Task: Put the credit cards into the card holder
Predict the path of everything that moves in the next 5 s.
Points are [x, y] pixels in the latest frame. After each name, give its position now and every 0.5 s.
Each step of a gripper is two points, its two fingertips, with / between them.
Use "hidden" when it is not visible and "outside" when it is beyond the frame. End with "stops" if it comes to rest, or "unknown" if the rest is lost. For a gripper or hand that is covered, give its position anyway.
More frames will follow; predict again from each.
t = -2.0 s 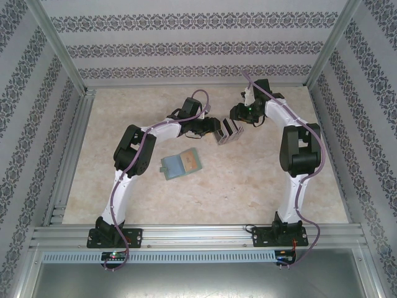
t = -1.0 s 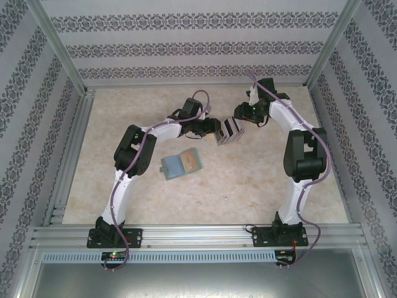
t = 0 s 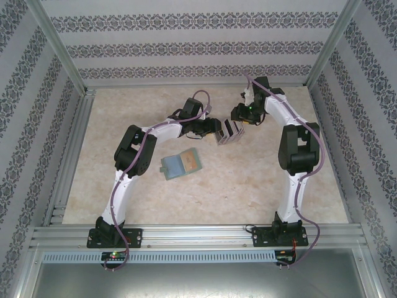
robot's right gripper: [232, 120]/[240, 122] [233, 118]/[242, 120] [234, 122]/[245, 122] [238, 124]/[250, 123] [243, 120]/[254, 119] [244, 119]/[248, 119] [245, 119]/[245, 119] [245, 114]/[246, 114] [247, 114]/[247, 114] [243, 115]/[243, 115] [241, 117]/[241, 117]

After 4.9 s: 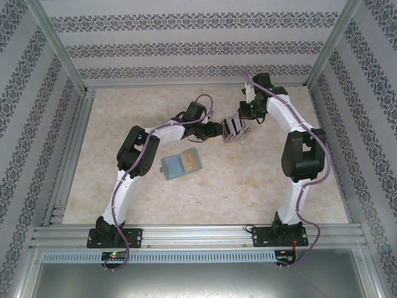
robot's right gripper: [241, 116]/[241, 116] [237, 117]/[237, 117] [234, 116]/[234, 116] [238, 117]/[238, 117] [242, 117]/[242, 117] [243, 117]/[243, 117] [241, 116]/[245, 117] [234, 111]/[238, 112] [235, 115]/[238, 116] [236, 116]/[237, 116] [238, 106]/[239, 106]

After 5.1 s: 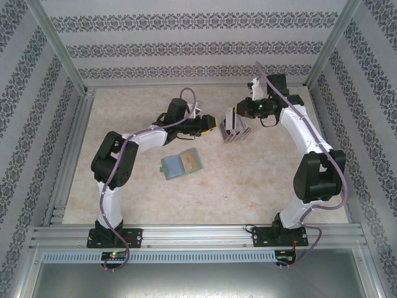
white credit card with black stripe: [231, 119] [220, 125] [218, 123] [216, 122] [215, 121] [211, 128] [199, 147] [188, 163] [186, 162] [183, 162] [180, 163]
robot's left gripper: [212, 129]/[218, 125] [212, 123]/[215, 119] [214, 119]/[214, 119] [210, 117]/[211, 117] [210, 118]/[210, 118] [207, 122]/[208, 120] [177, 143]/[180, 142] [167, 165]/[167, 164] stops
robot's right gripper: [235, 111]/[236, 111] [225, 116]/[226, 116] [224, 114]/[225, 114] [218, 118]/[222, 122] [216, 120]/[217, 121] [216, 123]/[216, 123] [195, 151]/[195, 152] [189, 163]/[189, 163] [187, 162]/[187, 162] [184, 162]/[184, 162] [182, 163]/[182, 163]

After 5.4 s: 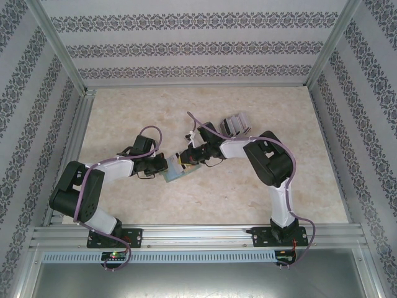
white credit card with black stripe: [178, 163] [174, 165] [174, 165] [174, 166] [172, 167] [169, 169] [169, 169] [171, 169] [176, 167] [179, 164] [179, 164]
robot's left gripper: [166, 167]/[167, 166] [166, 167]/[167, 166] [166, 167]/[166, 167] [165, 167]/[165, 167] [162, 168]/[167, 166] [160, 168]/[167, 166] [161, 155]/[167, 152] [161, 161]/[163, 161] [159, 173]/[160, 173] [162, 169]/[164, 168] [173, 147]/[177, 145]
robot's right gripper: [179, 163]/[179, 163] [175, 165]/[175, 165] [173, 166]/[175, 166] [175, 164]/[181, 164] [180, 161]/[181, 161] [175, 168]/[176, 168] [180, 167]/[181, 167] [184, 176]/[185, 176] [179, 151]/[180, 151] [182, 146]/[184, 145] [218, 118]/[223, 118]

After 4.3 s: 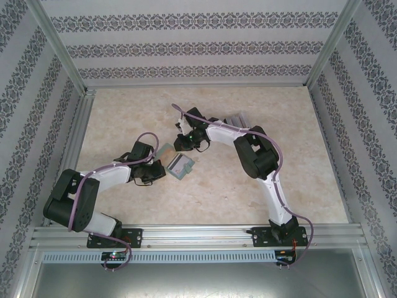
robot's left gripper: [164, 174]/[165, 174] [164, 155]/[168, 153] [191, 134]/[195, 132] [204, 129]/[209, 127] [207, 131]/[211, 129] stops
robot's right gripper: [176, 150]/[177, 150] [201, 120]/[205, 120] [229, 123]/[235, 123] [230, 123]/[239, 122] [231, 125]/[239, 123] [234, 126]/[240, 124] [236, 125]/[241, 124] [238, 124]/[240, 124] [237, 122]/[239, 122] [239, 120]/[240, 119] [239, 120]/[241, 120]

